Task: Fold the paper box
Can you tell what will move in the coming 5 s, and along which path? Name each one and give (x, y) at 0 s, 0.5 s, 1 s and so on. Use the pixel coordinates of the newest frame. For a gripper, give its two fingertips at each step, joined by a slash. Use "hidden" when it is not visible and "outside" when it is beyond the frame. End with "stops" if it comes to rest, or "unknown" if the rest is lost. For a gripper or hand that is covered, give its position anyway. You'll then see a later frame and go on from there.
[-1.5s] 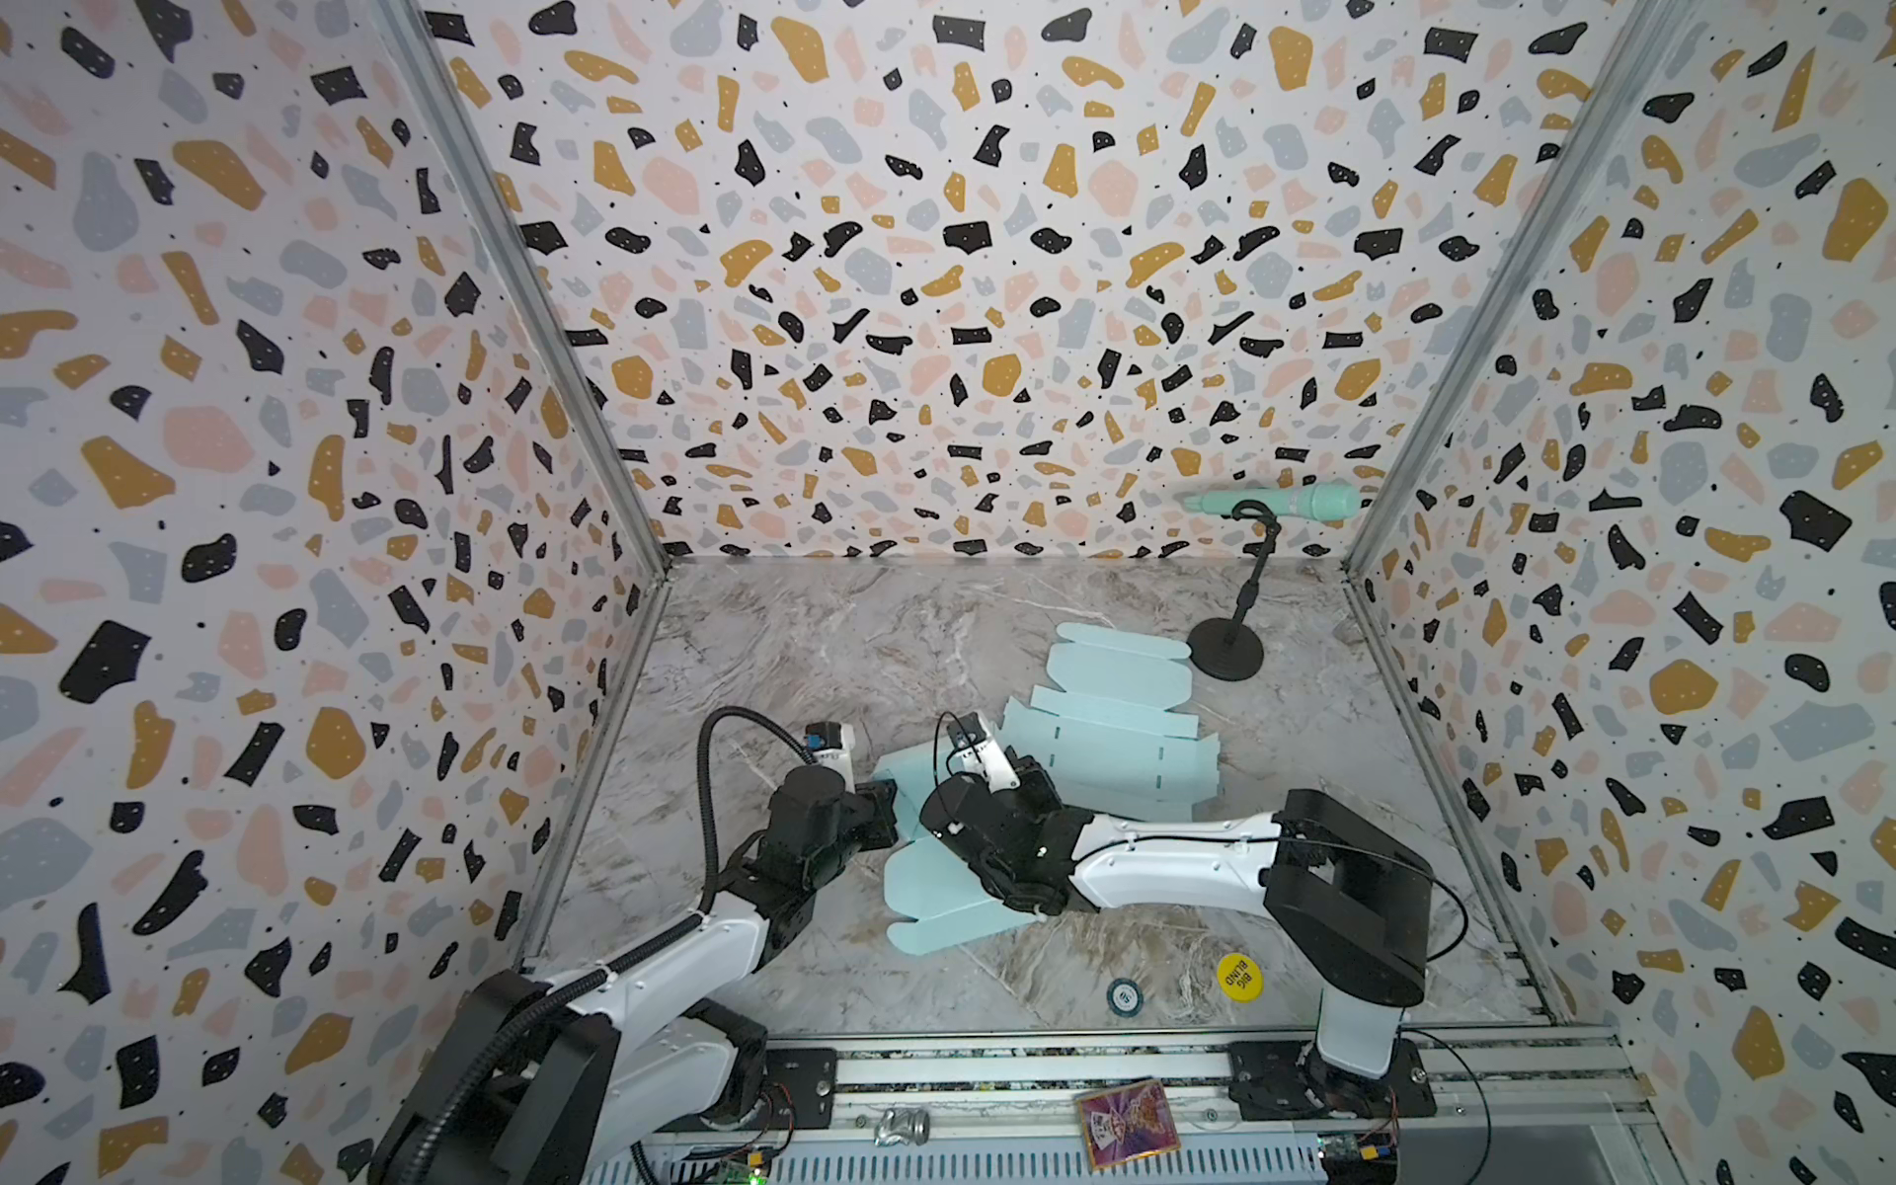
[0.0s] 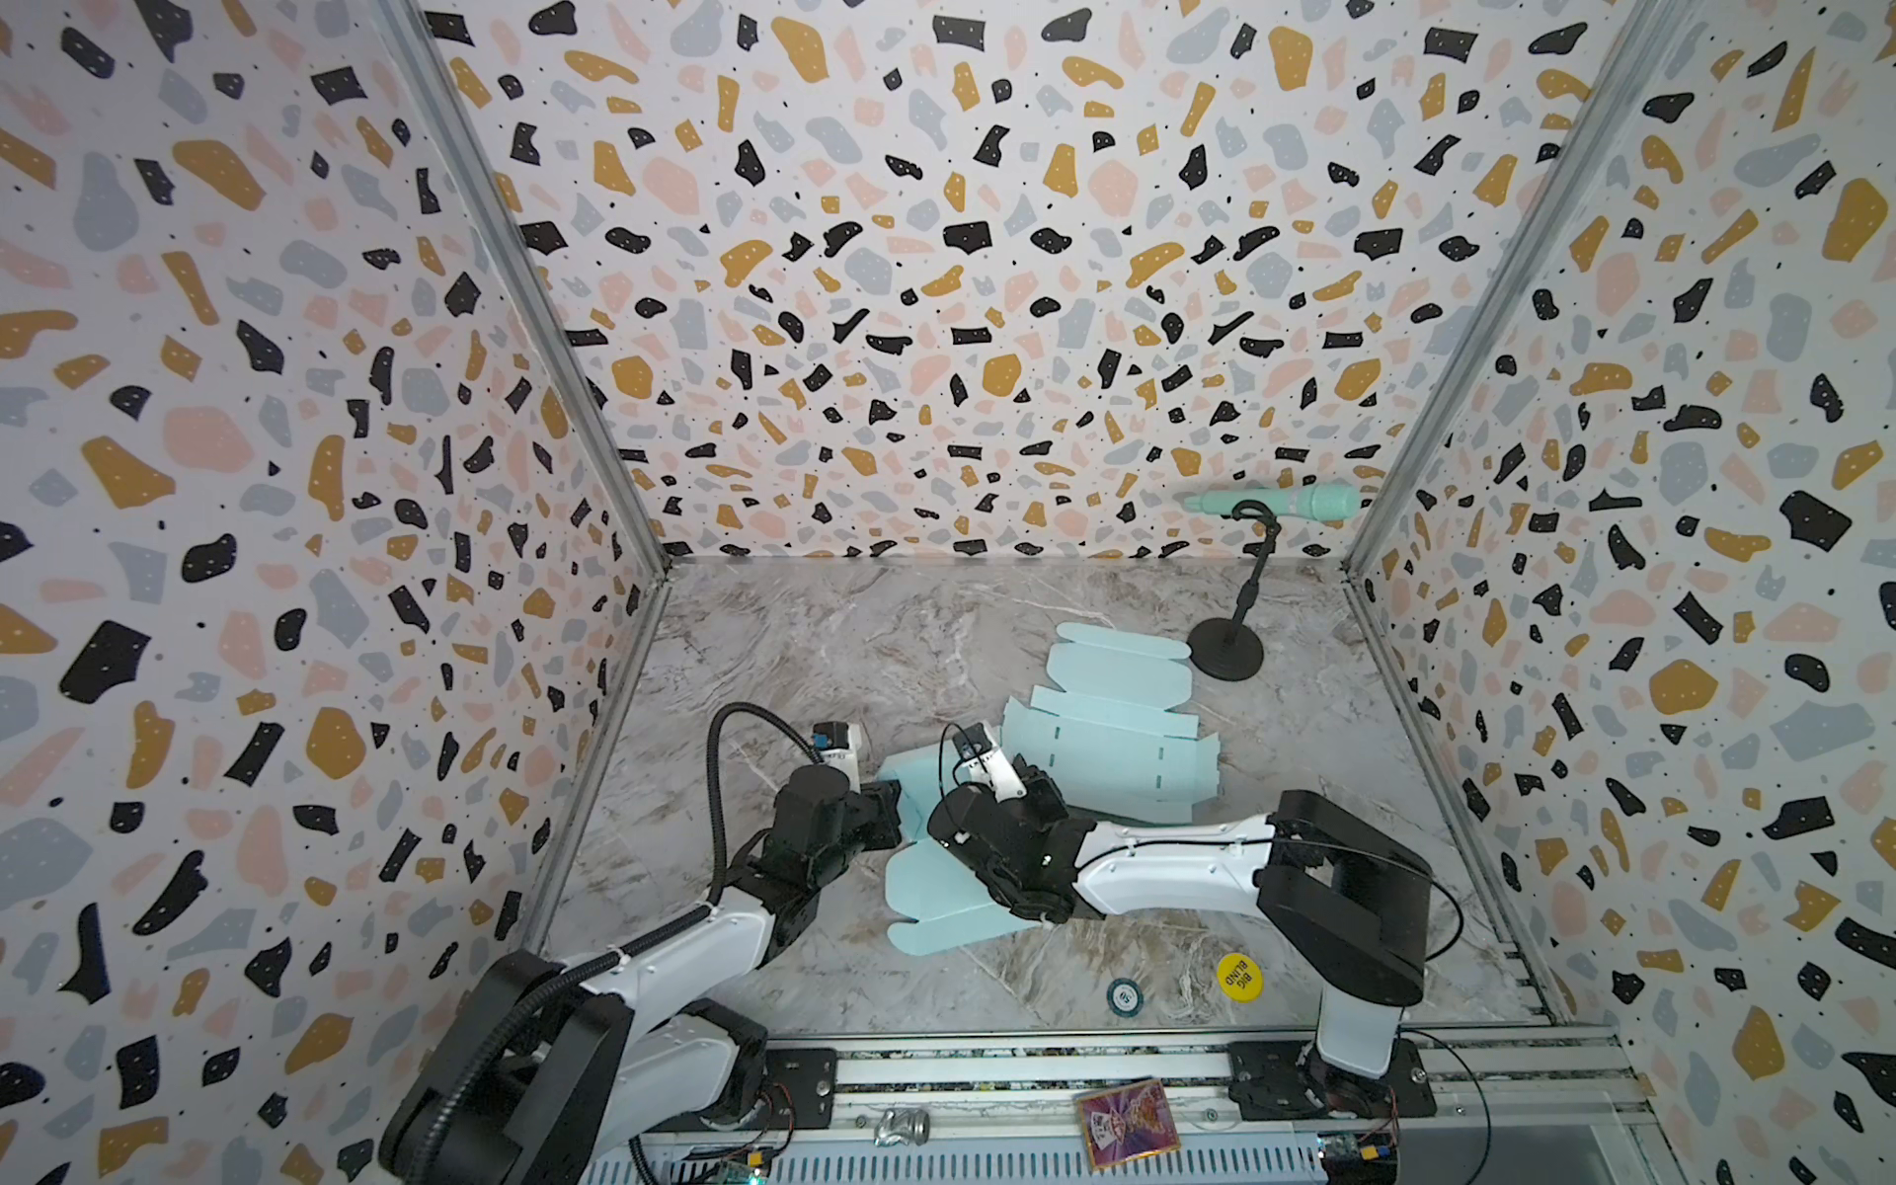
mint paper box: (957, 844) (958, 844) (959, 844) (970, 867) (981, 883) (985, 877) (993, 862) (1009, 840) (1004, 835) (969, 856) (985, 869)
robot's left gripper: (894, 786)/(900, 786) (892, 786)/(897, 785) (901, 775)/(906, 775) (909, 793)/(914, 793) (944, 791)/(949, 794) (938, 794)/(956, 802) (908, 788)/(942, 798) (907, 796)/(940, 805) (895, 793)/(937, 800) (892, 765)/(928, 768) (885, 754)/(920, 756)
robot's right gripper: (1012, 760)/(1021, 757) (1009, 755)/(1019, 752) (1008, 753)/(1037, 744) (1007, 754)/(1063, 719) (986, 812)/(1021, 760) (995, 803)/(1028, 763) (1014, 782)/(1041, 755) (1023, 774)/(1044, 756) (1056, 775)/(1079, 762) (1013, 787)/(1030, 769) (1025, 784)/(1034, 768)

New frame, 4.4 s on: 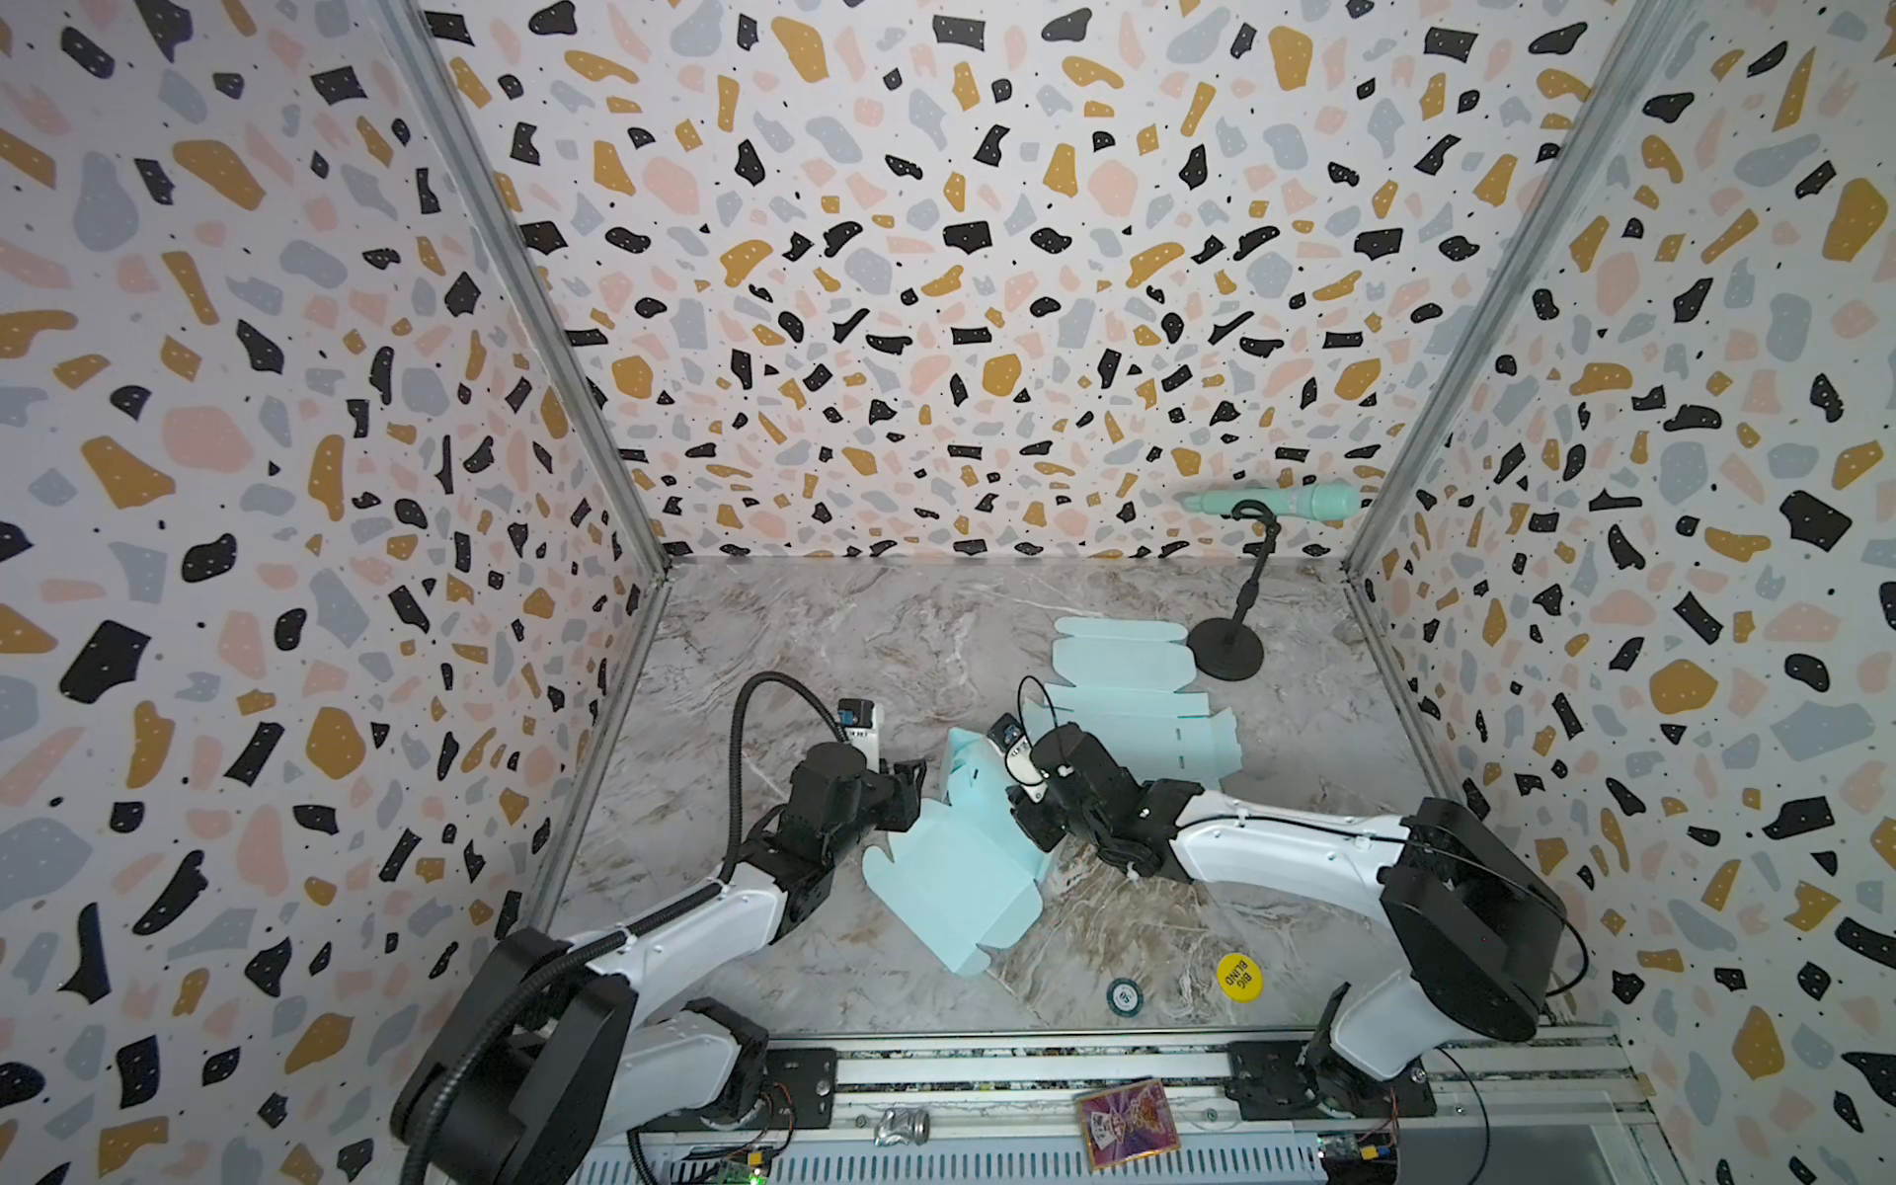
mint paper box: (966, 853) (982, 867) (998, 880) stops
robot's left gripper: (888, 763)/(925, 765) (885, 755)/(919, 757) (910, 774)/(942, 779) (936, 811)/(966, 821) (923, 792)/(954, 803) (881, 763)/(912, 765) (929, 794)/(958, 803) (946, 827)/(976, 841) (914, 786)/(945, 797) (903, 789)/(932, 794) (930, 799)/(960, 809)

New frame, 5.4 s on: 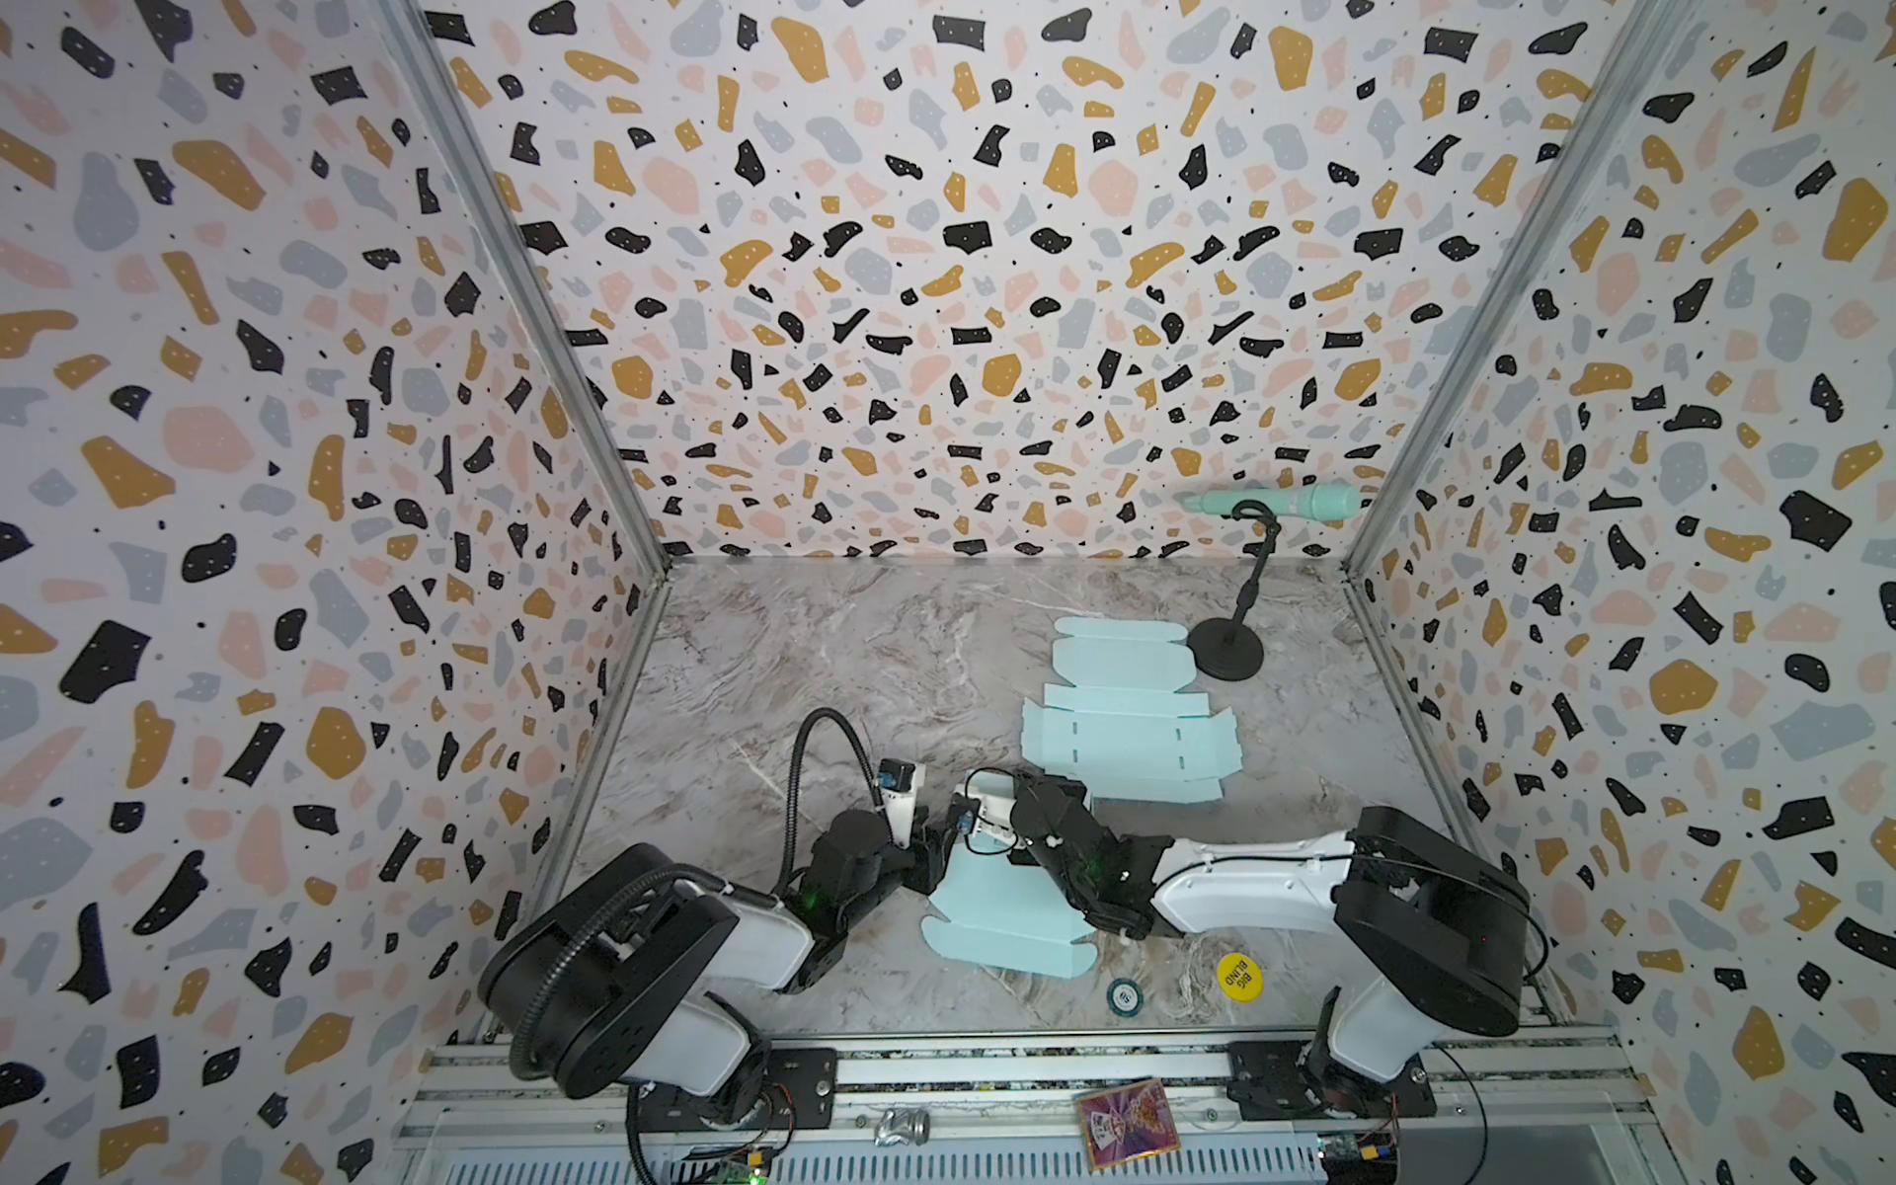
robot's left gripper: (931, 812)/(962, 824) (947, 818)/(976, 834) (903, 792)/(935, 803) (946, 798)/(975, 812) (975, 788)/(1002, 806) (983, 789)/(991, 795) stops
robot's right gripper: (1009, 790)/(1014, 777) (1004, 792)/(1009, 781) (1017, 789)/(1022, 776) (1028, 782)/(1033, 769) (1028, 784)/(1032, 771) (1027, 784)/(1031, 773) (1017, 793)/(1024, 777) (990, 855)/(1019, 802) (1026, 802)/(1071, 768) (1004, 807)/(1037, 787) (1000, 802)/(1022, 789)

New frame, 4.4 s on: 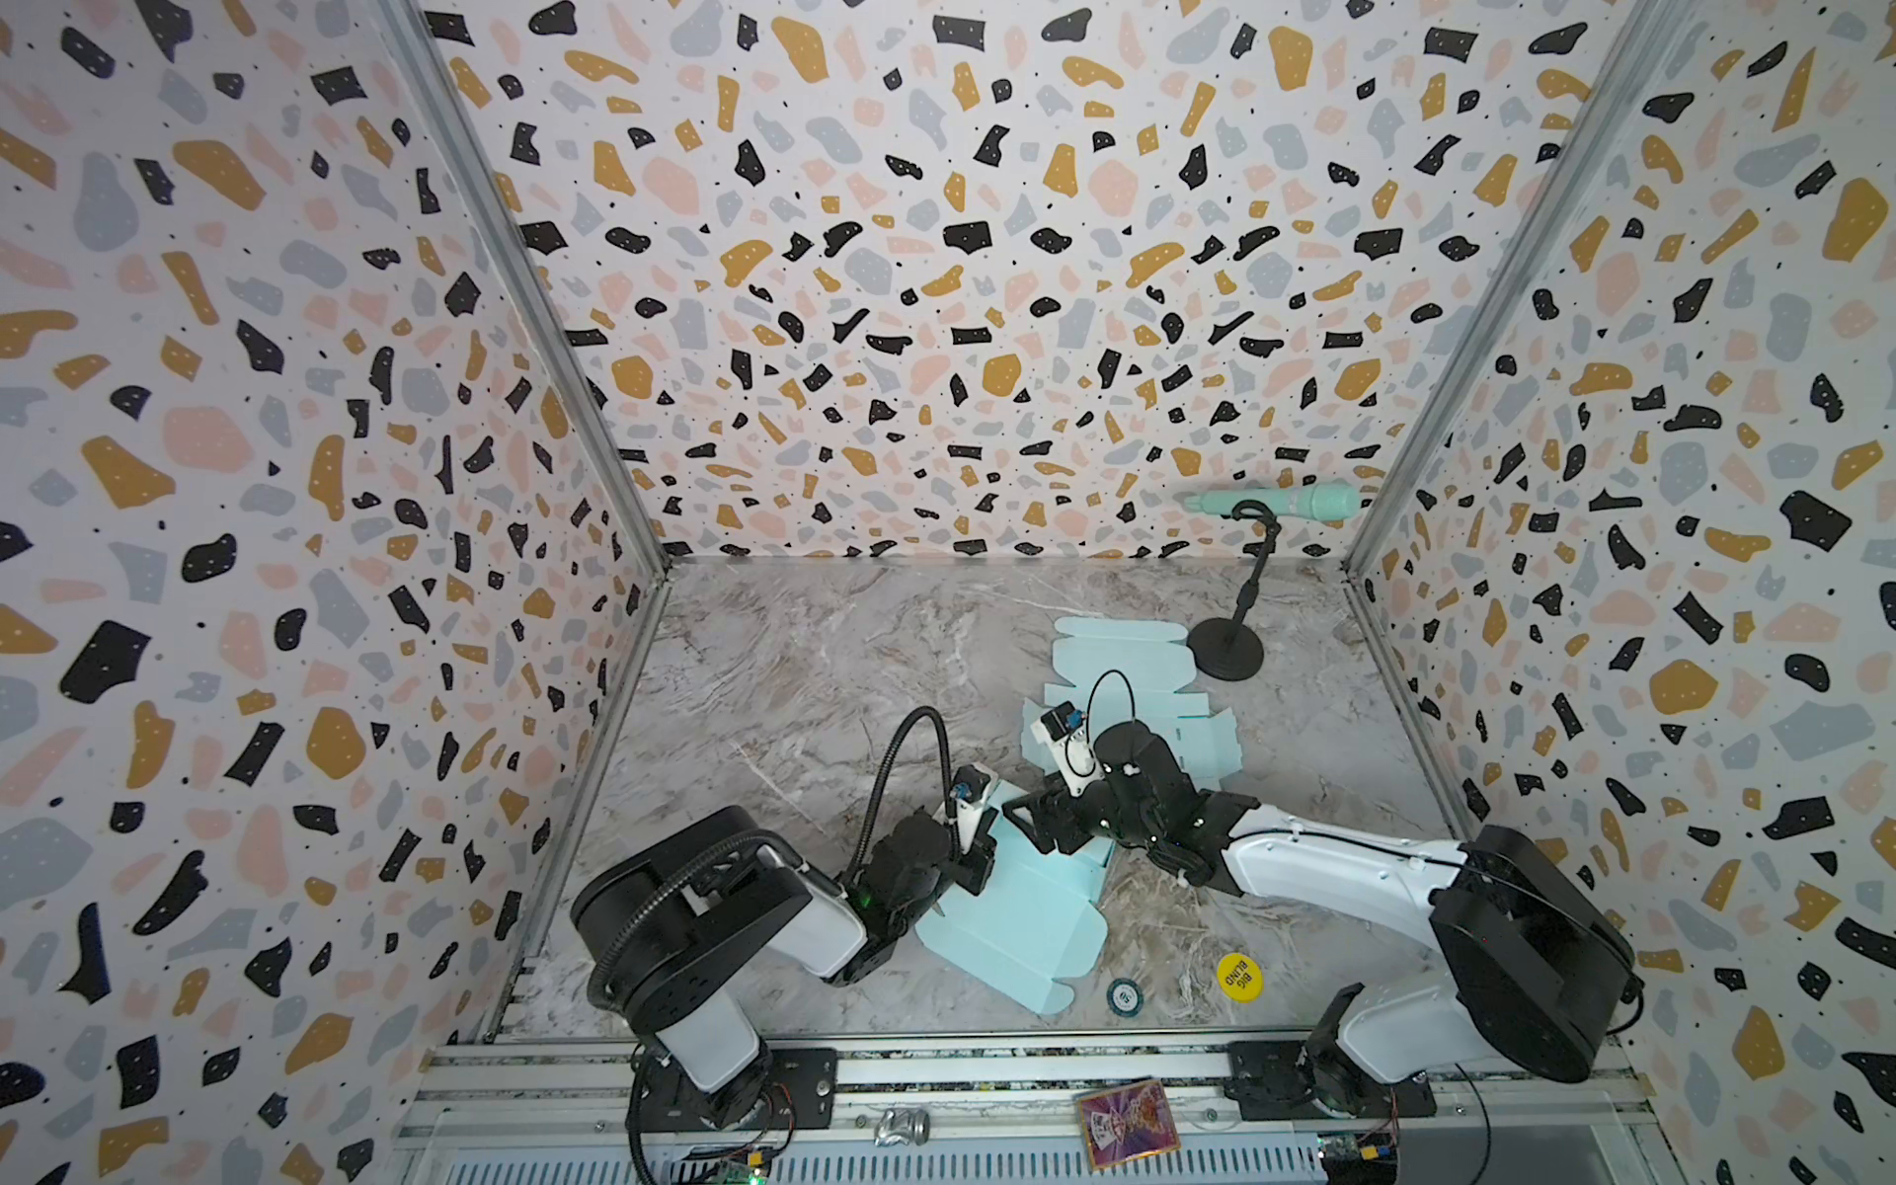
mint paper box: (1022, 898) (1016, 895) (1010, 892) (1012, 888) (1026, 880) (1054, 866) (1063, 856) (1062, 845) (1059, 831) (1048, 831) (1027, 856)
robot's left gripper: (992, 806)/(997, 809) (992, 798)/(997, 801) (983, 801)/(995, 807) (970, 816)/(984, 823) (968, 810)/(983, 818) (926, 814)/(965, 815) (939, 856)/(989, 848) (963, 861)/(1003, 852) (985, 837)/(988, 836) (974, 807)/(976, 808) (970, 812)/(972, 814)
robot's right gripper: (1006, 806)/(1043, 783) (1001, 803)/(1023, 789) (1002, 800)/(1023, 789) (1010, 810)/(1044, 793) (1039, 810)/(1076, 793) (1081, 800)/(1119, 790) (1105, 790)/(1140, 786) (1110, 810)/(1145, 806) (1097, 829)/(1139, 817) (1106, 835)/(1159, 816) (1086, 800)/(1126, 749)

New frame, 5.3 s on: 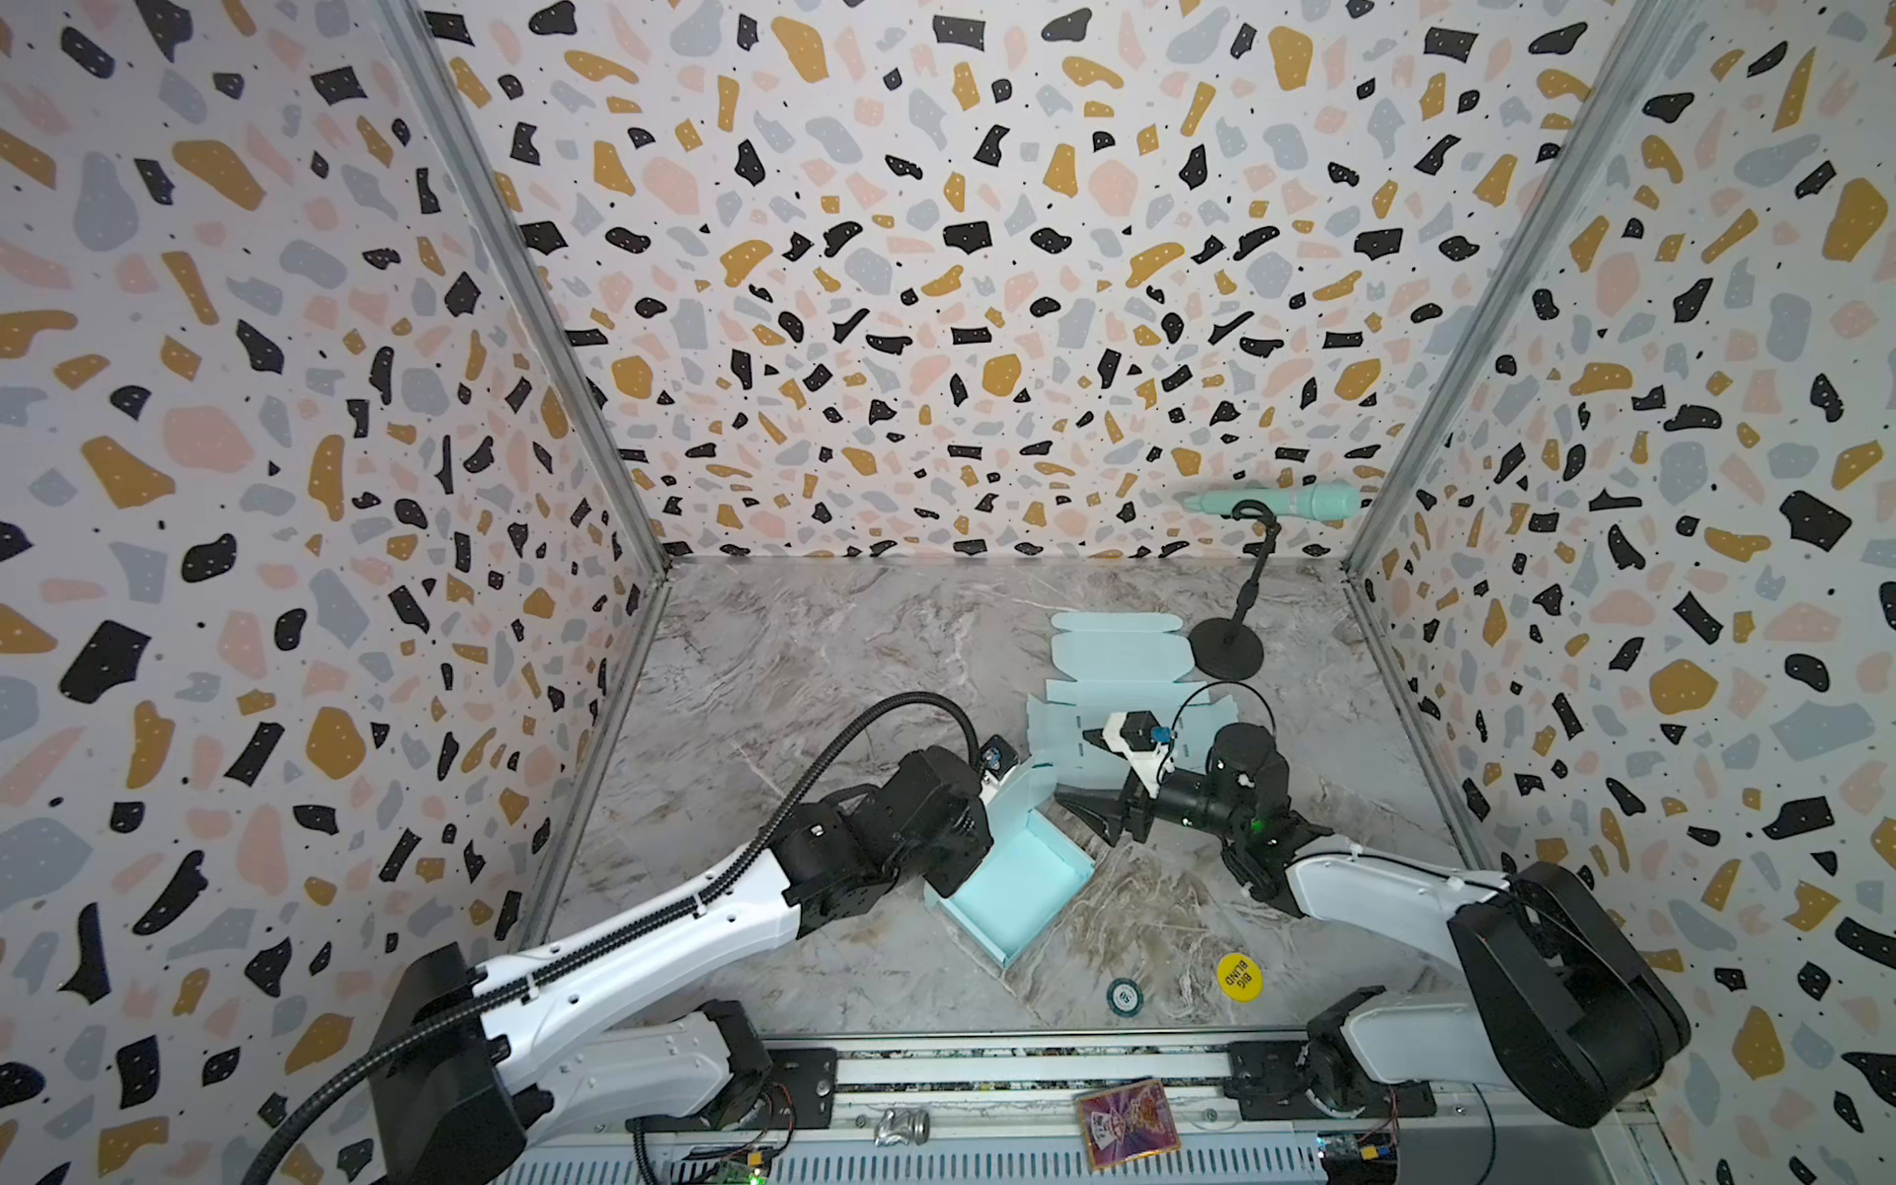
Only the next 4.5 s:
mint paper box: (1013, 865) (1017, 863) (1022, 868) (1022, 867) (1022, 865) (1022, 865) (1017, 861) (1004, 850) (998, 835) (993, 821)
robot's left gripper: (970, 816)/(972, 818) (977, 819)/(979, 821) (982, 817)/(984, 819) (981, 816)/(983, 818) (983, 815)/(984, 816) (984, 815)/(985, 817) (981, 812)/(982, 814) (963, 794)/(982, 815) (871, 770)/(942, 793) (876, 774)/(945, 788)
robot's right gripper: (1060, 797)/(1084, 739) (1048, 795)/(1064, 738) (1041, 797)/(1057, 742) (1039, 803)/(1054, 750) (1037, 795)/(1047, 752) (1048, 787)/(1056, 759) stops

